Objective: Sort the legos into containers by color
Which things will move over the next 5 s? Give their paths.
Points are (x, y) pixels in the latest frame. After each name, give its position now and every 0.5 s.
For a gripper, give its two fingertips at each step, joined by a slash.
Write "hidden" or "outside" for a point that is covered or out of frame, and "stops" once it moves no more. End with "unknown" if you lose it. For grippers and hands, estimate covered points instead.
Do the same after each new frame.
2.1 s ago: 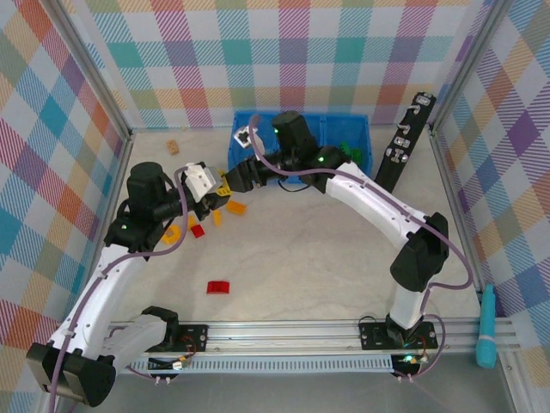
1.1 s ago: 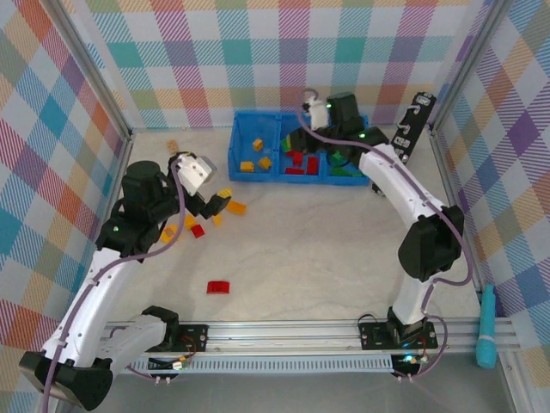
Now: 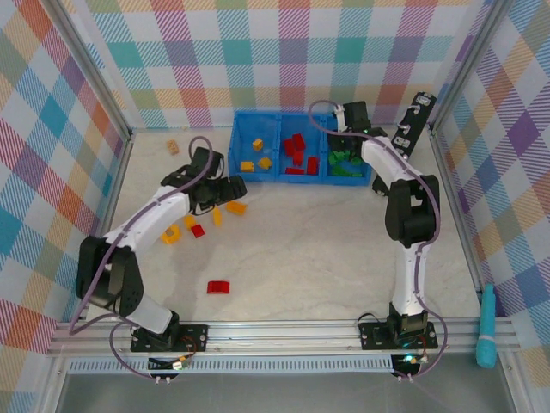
yellow rectangular lego brick: (236, 207) (236, 207) hidden hidden hidden hidden hidden hidden (258, 165) stops
robot's left gripper: (216, 199)/(240, 190) (228, 209)/(247, 199) (230, 213)/(243, 200) (233, 215)/(242, 206) (231, 208)/(238, 203) (241, 151)/(249, 146) (247, 161)/(261, 155) (209, 148)/(227, 142) (195, 200)/(216, 196) (207, 211)/(226, 208) (215, 215)/(225, 213)
robot's right gripper: (334, 140)/(345, 138) (336, 142)/(349, 139) (336, 131)/(351, 128) (336, 136)/(351, 134) (339, 139)/(355, 137) (345, 148)/(362, 148) (349, 161)/(366, 162) (345, 163)/(362, 164) (334, 168)/(353, 168) (330, 182)/(349, 181) (333, 182)/(353, 181)

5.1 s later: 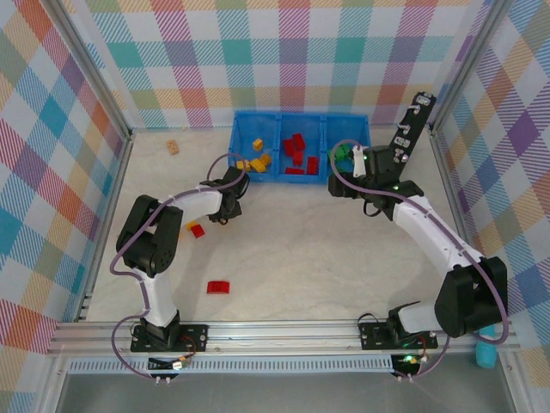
thin yellow lego brick: (223, 217) (240, 174) (254, 169) (258, 170) stops
rounded yellow lego piece: (170, 234) hidden hidden hidden (170, 234) (171, 234) (171, 234) (172, 233) (173, 183) (231, 143) (255, 138)
robot's left gripper: (217, 213)/(224, 211) (237, 155)/(243, 152) (243, 157)/(257, 148) (153, 162)/(174, 147) (148, 254)/(170, 228) (165, 244)/(175, 217) (166, 243)/(173, 219) (168, 241)/(172, 227) (164, 202)/(169, 188) (229, 137)/(237, 126) (250, 145)/(258, 133)
robot's right gripper: (333, 182)/(354, 181) (334, 183)/(355, 181) (333, 182)/(354, 180) (329, 189)/(349, 188) (315, 189)/(335, 187) (313, 189)/(333, 186) (311, 184)/(331, 181) (312, 183)/(332, 180) (312, 181)/(332, 177) (312, 185)/(332, 181) (313, 187)/(333, 184)

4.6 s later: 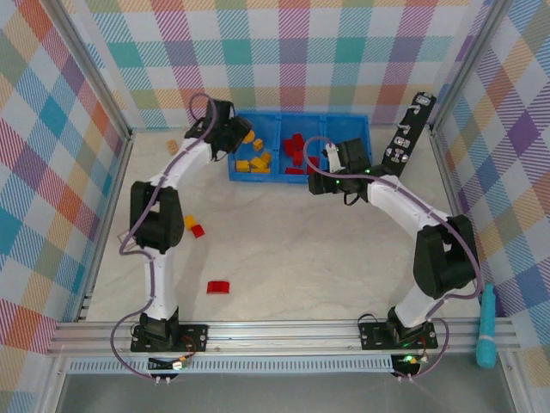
yellow rectangular lego brick: (258, 163) (258, 163) (250, 160) (249, 159) (249, 159) (249, 159) (249, 159) hidden hidden (248, 158) (247, 157)
rounded yellow lego piece: (246, 136) (257, 139) (260, 163) stops
small yellow lego brick: (190, 222) hidden (190, 222) (190, 222) (190, 222) (190, 222) (190, 222) (225, 189) (254, 160) (259, 153) (258, 152)
robot's left gripper: (238, 139)/(246, 128) (249, 142)/(258, 129) (218, 122)/(231, 103) (173, 191)/(194, 181) (174, 228)/(194, 221) (184, 227)/(197, 222) (187, 222)/(195, 219) (213, 153)/(221, 149) (249, 161)/(256, 158) (248, 146)/(263, 138) (195, 114)/(211, 102)
robot's right gripper: (313, 184)/(333, 180) (313, 187)/(333, 184) (313, 187)/(332, 184) (311, 188)/(331, 185) (307, 191)/(326, 187) (308, 191)/(328, 187) (308, 193)/(328, 189) (270, 251)/(283, 234) (246, 282)/(250, 254) (227, 289)/(226, 260) (222, 302)/(221, 276)

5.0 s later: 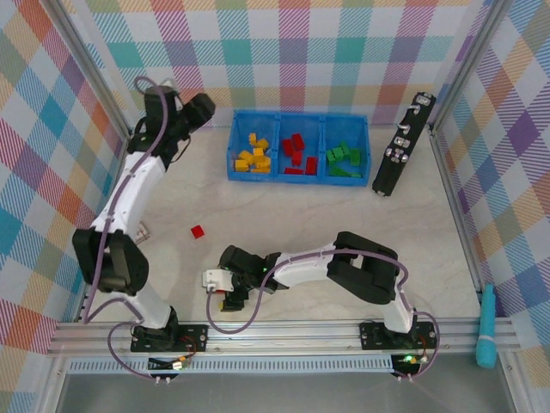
green lego brick: (344, 150) (344, 150) (344, 150) (344, 150) (344, 150) (344, 150) (344, 150) hidden hidden (352, 144) (353, 143)
thin yellow lego brick: (260, 170) (260, 170) (260, 170) (260, 170) (260, 170) (260, 170) (260, 170) (263, 169) (269, 164) (273, 162) hidden
long curved red lego brick: (218, 287) (216, 287) hidden (278, 172) (291, 153) (293, 160) (295, 165) (297, 163) (300, 160) stops
small red lego brick: (198, 231) (198, 231) (198, 231) (198, 231) (198, 231) (197, 232) (203, 229) (226, 209) (263, 175) (284, 154) hidden
blue three-compartment bin: (299, 148) (299, 148) (299, 148) (299, 148) (299, 148) (299, 148) (299, 148) (301, 147) (306, 143) (310, 141) (311, 140)
robot's left gripper: (194, 115)/(210, 103) (171, 189)/(190, 177) (176, 209)/(194, 199) (187, 224)/(204, 215) (188, 232)/(204, 223) (190, 231)/(202, 225) (192, 231)/(200, 226) (220, 190)/(227, 185) (271, 158)/(277, 154) (284, 147)/(288, 142) (293, 140)/(297, 135)
robot's right gripper: (222, 302)/(220, 276) (219, 291)/(219, 282) (244, 254)/(246, 244) (286, 169)/(292, 161) (292, 136)/(299, 131) (289, 148)/(302, 138) (293, 147)/(307, 136) (317, 157)/(334, 149) (343, 191)/(365, 186) (351, 206)/(373, 204) (347, 206)/(369, 203)

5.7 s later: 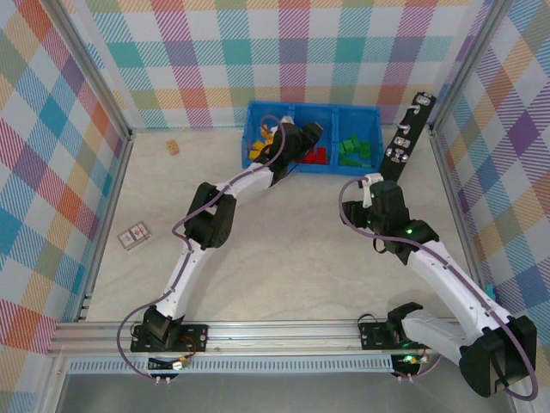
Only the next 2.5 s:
robot's left gripper: (310, 139)/(318, 128) (269, 120)/(286, 111) (162, 193)/(194, 188) (171, 213)/(200, 209) (167, 205)/(197, 200) (168, 205)/(197, 200)
robot's right gripper: (346, 205)/(368, 203) (340, 202)/(372, 197) (349, 203)/(381, 199) (358, 208)/(389, 206) (351, 203)/(380, 198) (363, 199)/(390, 198)

